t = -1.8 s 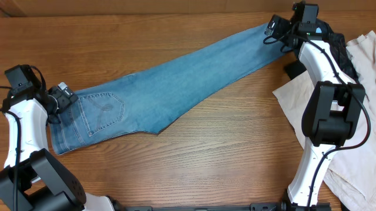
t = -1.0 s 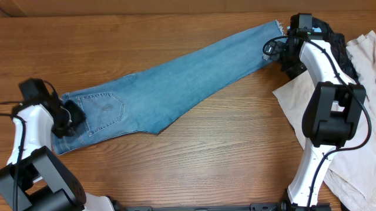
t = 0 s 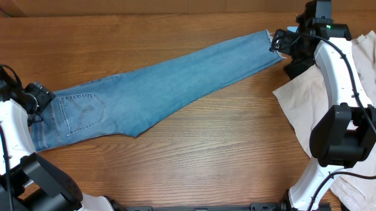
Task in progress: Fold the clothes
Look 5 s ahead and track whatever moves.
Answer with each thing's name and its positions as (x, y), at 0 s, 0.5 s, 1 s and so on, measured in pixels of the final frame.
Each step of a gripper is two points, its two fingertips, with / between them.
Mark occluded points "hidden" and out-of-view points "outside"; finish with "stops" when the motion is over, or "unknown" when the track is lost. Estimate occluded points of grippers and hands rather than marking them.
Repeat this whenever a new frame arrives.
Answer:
blue jeans: (148, 94) (148, 94) (148, 94) (149, 94) (181, 91) (190, 92) (178, 95) (176, 95) stops
robot's left gripper: (36, 112)/(51, 95) (74, 106)/(89, 91) (81, 105)/(98, 91) (81, 106)/(98, 93) (84, 118)/(103, 102) (85, 122)/(105, 106) (85, 122)/(105, 106) (85, 122)/(105, 106) (86, 124)/(106, 108) (85, 124)/(107, 108) (74, 123)/(99, 107)
robot's right gripper: (271, 46)/(297, 55) (264, 51)/(287, 57) (264, 51)/(285, 57) (274, 57)/(274, 57) (318, 41)/(319, 41) (258, 44)/(258, 44) (202, 81)/(202, 81) (180, 82)/(180, 82) (171, 86)/(173, 86) (165, 95)/(180, 90) (194, 89)/(211, 84)

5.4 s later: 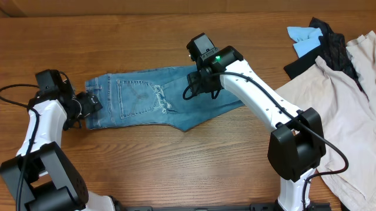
blue jeans: (175, 96) (175, 96) (175, 96) (161, 99) (113, 89) (112, 83) (126, 88) (126, 87) (121, 85) (123, 88) (125, 90)
robot's left gripper: (76, 118)/(98, 104) (85, 109)/(103, 97) (100, 102)/(100, 101) (81, 107)/(81, 107) (12, 72)/(12, 71) (101, 47)/(102, 47) (138, 69)/(139, 69) (139, 71)/(140, 71) (104, 56)/(105, 55) (131, 67)/(132, 67) (144, 74)/(157, 70)
robot's right gripper: (195, 89)/(212, 84) (196, 91)/(214, 87) (196, 91)/(214, 87) (226, 70)/(245, 70) (257, 66)/(276, 70) (255, 69)/(274, 72) stops

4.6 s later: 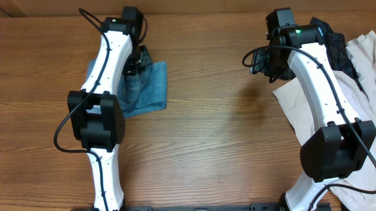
blue jeans: (125, 89) (125, 90) (125, 90) (125, 90) (125, 91) (127, 98) (128, 108) (127, 108) (126, 108) (130, 110) (134, 112)
robot's left gripper: (138, 71)/(138, 71) (146, 71)/(161, 68) (108, 61)/(124, 57) (92, 86)/(106, 80) (91, 97)/(105, 92) (97, 120)/(111, 115) (99, 131)/(114, 124) (95, 78)/(111, 75) (85, 85)/(102, 81) (87, 101)/(101, 96) (95, 129)/(105, 125)
robot's right gripper: (254, 71)/(274, 75) (254, 71)/(274, 75) (218, 71)/(225, 70) (148, 88)/(152, 84) (147, 102)/(154, 100) (172, 87)/(180, 86) (195, 88)/(206, 88) (210, 94)/(220, 95) (170, 124)/(180, 121) (162, 121)/(172, 115) (170, 97)/(185, 88)

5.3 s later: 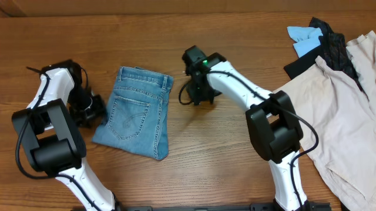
blue jeans: (136, 113) (136, 113) (136, 113) (136, 113) (101, 106) (58, 101) (45, 100) (41, 98) stops
robot's left gripper: (93, 127)/(108, 120) (110, 95)/(123, 90) (163, 98)/(170, 100) (169, 116)/(176, 119) (130, 110)/(135, 110) (85, 107)/(94, 104) (75, 109)/(89, 104) (69, 94)/(86, 87) (91, 98)/(116, 90) (106, 92)/(135, 89) (99, 94)/(133, 93)
robot's right gripper: (197, 101)/(210, 95) (203, 104)/(217, 99) (239, 94)/(250, 94) (243, 94)/(254, 95) (243, 94)/(254, 95) (243, 95)/(254, 96) (243, 96)/(254, 96) (243, 96)/(254, 96) (231, 94)/(256, 96) (233, 83)/(259, 86) (249, 64)/(280, 67)

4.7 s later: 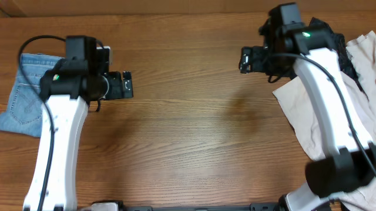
robot's left gripper: (99, 90)/(131, 86) (99, 109)/(133, 108) (99, 120)/(132, 119) (100, 127)/(133, 125) (100, 127)/(133, 125) (100, 127)/(133, 125) (100, 127)/(133, 126) (100, 127)/(133, 125) (100, 127)/(133, 126) (105, 145)/(136, 144) (105, 149)/(136, 148)
robot's right gripper: (240, 68)/(268, 70) (255, 78)/(287, 79) (256, 126)/(286, 124) (251, 130)/(280, 127) (256, 133)/(285, 130) (257, 124)/(285, 118) (256, 123)/(287, 116) stops

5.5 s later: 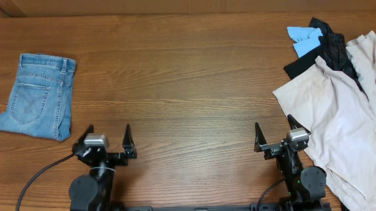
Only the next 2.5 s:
robot's left gripper: (93, 124)/(128, 123) (90, 115)/(126, 116) (103, 124)/(134, 124) stops

